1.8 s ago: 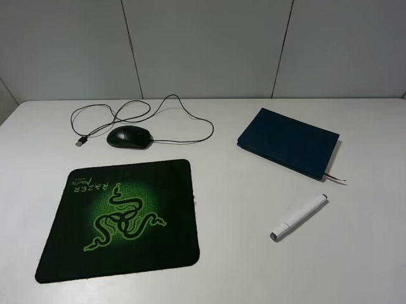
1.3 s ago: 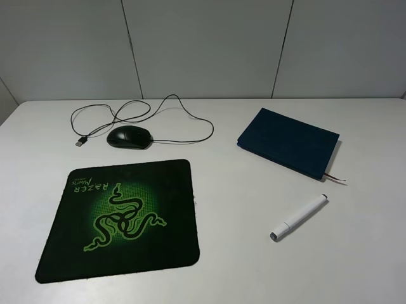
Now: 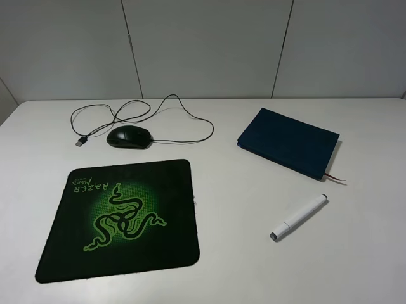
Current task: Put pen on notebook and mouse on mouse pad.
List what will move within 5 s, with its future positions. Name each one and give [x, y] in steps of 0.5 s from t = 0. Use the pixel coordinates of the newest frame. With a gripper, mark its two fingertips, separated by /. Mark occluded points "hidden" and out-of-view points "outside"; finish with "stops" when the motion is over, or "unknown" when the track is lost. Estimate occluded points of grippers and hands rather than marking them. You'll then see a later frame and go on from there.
left gripper: outside [3, 111]/[0, 101] [43, 118]/[26, 104] [89, 129]/[63, 110] [116, 140]/[105, 124] [122, 145]/[115, 125] [128, 147]/[122, 126] [134, 151]/[126, 128] [136, 157]/[127, 131] [133, 158]/[126, 132] [131, 155]/[127, 134]

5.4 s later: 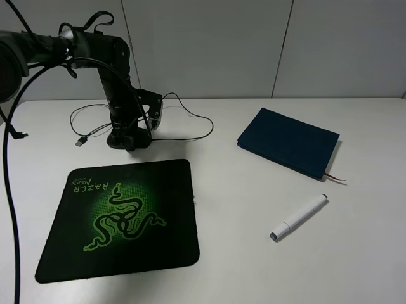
black wired mouse: [129, 138] [126, 125] [126, 118] [138, 122] [133, 144] [118, 175] [118, 201] [120, 207] stops
left gripper: [130, 151]/[127, 136] [128, 139]/[124, 123] [130, 131]/[123, 116] [146, 134]/[136, 119] [145, 156]/[133, 139] [131, 188]/[118, 170] [130, 215]/[117, 195] [131, 219]/[119, 199] [134, 220]/[116, 196] [138, 224]/[109, 189] [134, 214]/[103, 179]

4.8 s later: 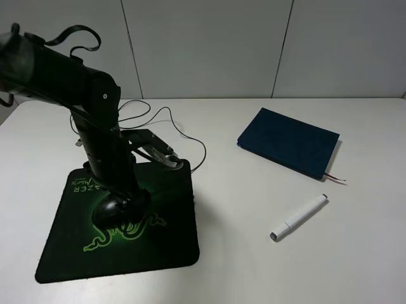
left gripper: [138, 222]/[107, 187] [130, 205]/[97, 170] [96, 192]/[53, 165] [63, 179]/[9, 159] outside outside outside outside outside outside outside

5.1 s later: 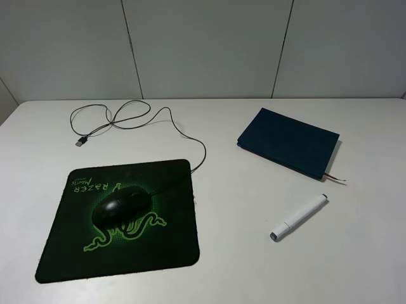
right gripper: outside outside outside [348, 144]/[405, 162] [319, 159]/[385, 181] [293, 174]/[351, 203] [280, 187]/[332, 216] [274, 195]/[323, 223] [277, 200]/[323, 229] [279, 203]/[325, 231] [291, 211]/[312, 223]

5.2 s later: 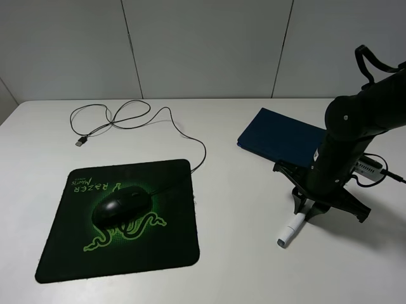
white marker pen: [299, 220] [301, 221] [311, 203] [315, 177] [320, 151] [317, 129] [301, 123] [290, 132] [293, 134] [295, 138] [295, 139]
right gripper: [296, 213]/[307, 220] [298, 216]/[309, 222] [304, 200]/[317, 206] [308, 174]/[320, 177] [312, 147]/[324, 148] [308, 127]/[320, 125] [293, 122]/[304, 120] [283, 131]/[293, 129] [286, 133]/[296, 131] [282, 133]/[303, 130] [276, 134]/[307, 130]

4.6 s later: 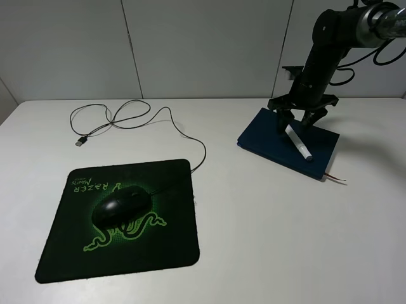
right gripper: [280, 134]/[304, 129] [275, 134]/[308, 130] [280, 119]/[317, 115] [283, 92]/[325, 88] [299, 92]/[347, 86] [342, 130]/[396, 127] outside outside outside outside outside

